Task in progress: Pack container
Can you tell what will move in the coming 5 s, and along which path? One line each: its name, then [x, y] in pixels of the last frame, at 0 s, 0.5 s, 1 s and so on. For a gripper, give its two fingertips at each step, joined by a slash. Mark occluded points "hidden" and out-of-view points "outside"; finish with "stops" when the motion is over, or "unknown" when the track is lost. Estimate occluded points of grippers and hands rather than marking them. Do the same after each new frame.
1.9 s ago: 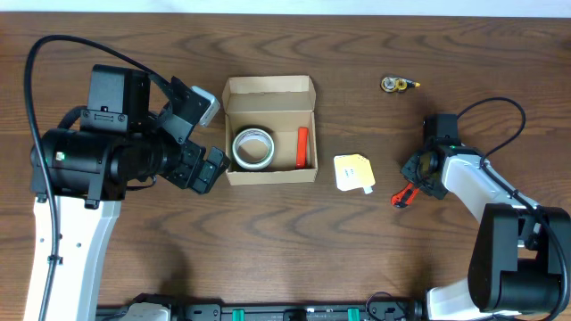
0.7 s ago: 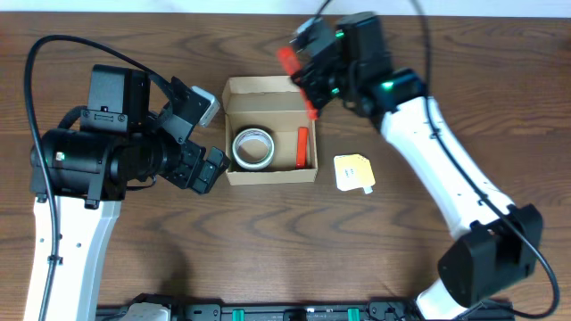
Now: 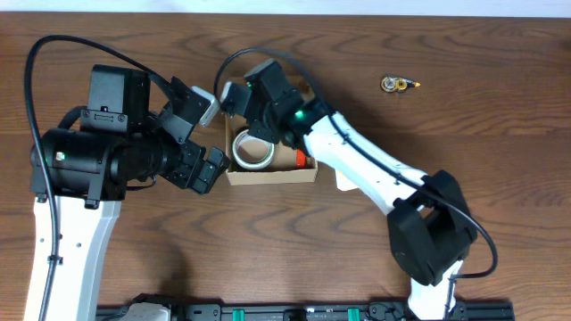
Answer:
right gripper: [256, 134]/[260, 126] [259, 136]/[261, 128] [257, 138]/[259, 129] [256, 139]/[258, 129] [257, 141]/[259, 125] [256, 133]/[261, 116] [306, 112]/[308, 92] [381, 89]/[376, 63] [394, 82]/[384, 63] [393, 90]/[379, 76] [393, 96]/[376, 82]

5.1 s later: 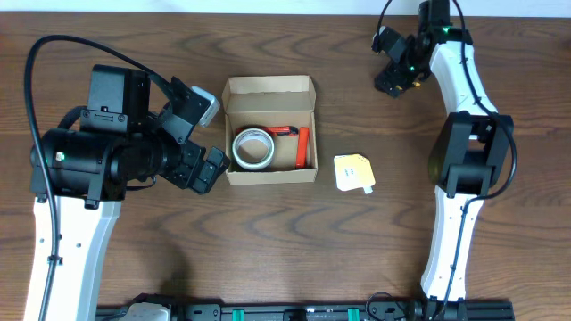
yellow correction tape dispenser: [399, 84] [399, 84] hidden [401, 88] [403, 90] [390, 67] [298, 83] [280, 95] [287, 109] [285, 127] [283, 144]
right gripper: [393, 96]/[376, 83] [396, 102]/[378, 88] [397, 100]/[381, 88] [395, 96]/[385, 87] [395, 95]/[388, 86] [380, 68]/[374, 60] [285, 86]/[279, 78] [263, 103]/[257, 93] [271, 116]/[267, 106] [271, 131]/[271, 121] [272, 145]/[275, 136]

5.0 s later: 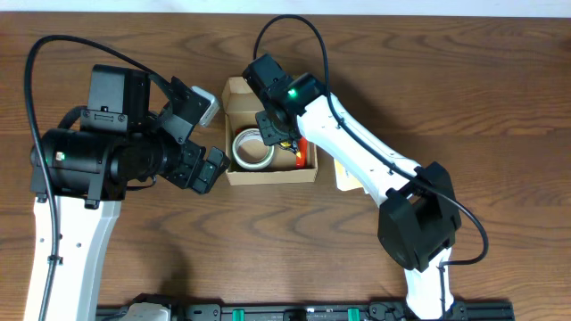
yellow sticky note pack: [354, 173] [354, 173] [354, 173] [354, 173] [354, 173] [354, 173] [354, 173] [352, 173] [350, 175] [352, 163] [336, 142]
right gripper: [272, 145]/[275, 136] [274, 148]/[280, 141] [272, 148]/[283, 136] [291, 143]/[287, 113] [344, 160]/[344, 128] [333, 182]/[330, 152] [333, 193]/[327, 165] [333, 193]/[327, 165] [333, 192]/[327, 165] [336, 178]/[330, 150] [320, 155]/[315, 126]

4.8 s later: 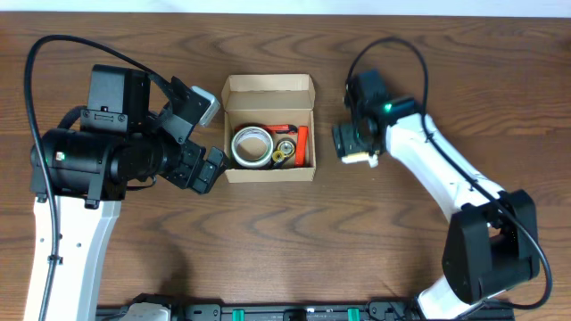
yellow sticky note pack: [356, 145] [305, 136] [263, 131] [255, 138] [252, 143] stops
left gripper: [227, 160]/[223, 167] [227, 160]/[223, 167] [227, 160]/[223, 167] [227, 160]/[223, 167] [227, 160]/[223, 167] [227, 152]/[223, 158] [227, 142]/[224, 148] [212, 109]/[211, 115] [204, 82]/[203, 86] [208, 81]/[208, 85] [220, 89]/[220, 92]
right gripper: [340, 156]/[335, 128] [291, 153]/[284, 123] [251, 151]/[243, 121] [242, 155]/[234, 125] [233, 158]/[225, 127] [270, 144]/[265, 116] [318, 125]/[318, 102] [335, 112]/[335, 98] [331, 108]/[331, 101] [323, 104]/[323, 101] [317, 101]/[317, 97]

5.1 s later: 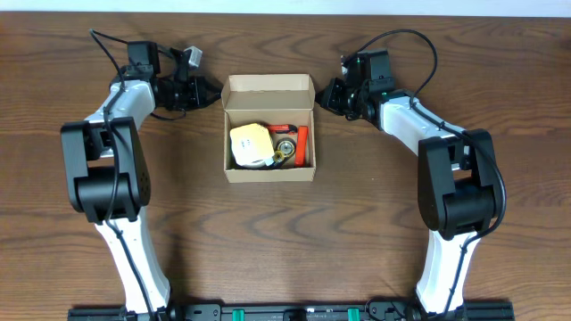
cardboard box with hinged lid: [269, 128] [269, 122] [266, 109] [267, 120] [270, 139] [270, 143] stops
left gripper: [222, 90]/[222, 94] [224, 90]/[224, 94] [221, 68]/[221, 71] [233, 58]/[233, 62] [231, 98]/[230, 102] [234, 127]/[234, 130] [239, 147]/[238, 151] [240, 142]/[238, 145] [234, 138]/[232, 142] [213, 173]/[212, 178] [206, 230]/[213, 236]
right gripper: [316, 100]/[316, 96] [315, 96]/[315, 93] [309, 73]/[309, 69] [312, 66]/[312, 62] [304, 99]/[303, 96] [310, 119]/[309, 115] [308, 139]/[307, 135] [310, 130]/[309, 126] [319, 119]/[318, 115] [349, 147]/[348, 143] [359, 226]/[364, 218]

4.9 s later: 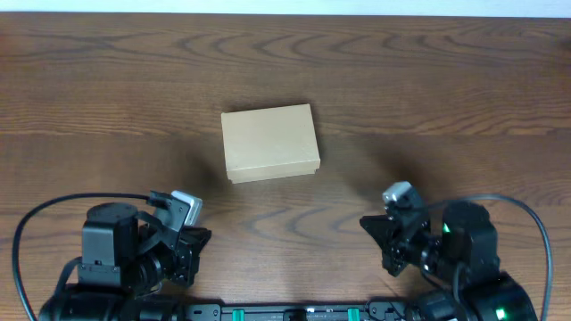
left gripper: [211, 232]/[210, 235] [188, 224]/[227, 237] [170, 221]/[220, 233] [154, 200]/[204, 210] [153, 189]/[201, 197] stops
right gripper: [361, 224]/[360, 219] [348, 236]/[380, 212] [345, 239]/[384, 210] [345, 239]/[384, 210] [345, 239]/[384, 210] [345, 239]/[384, 210] [343, 239]/[381, 211] [340, 238]/[377, 212] stops

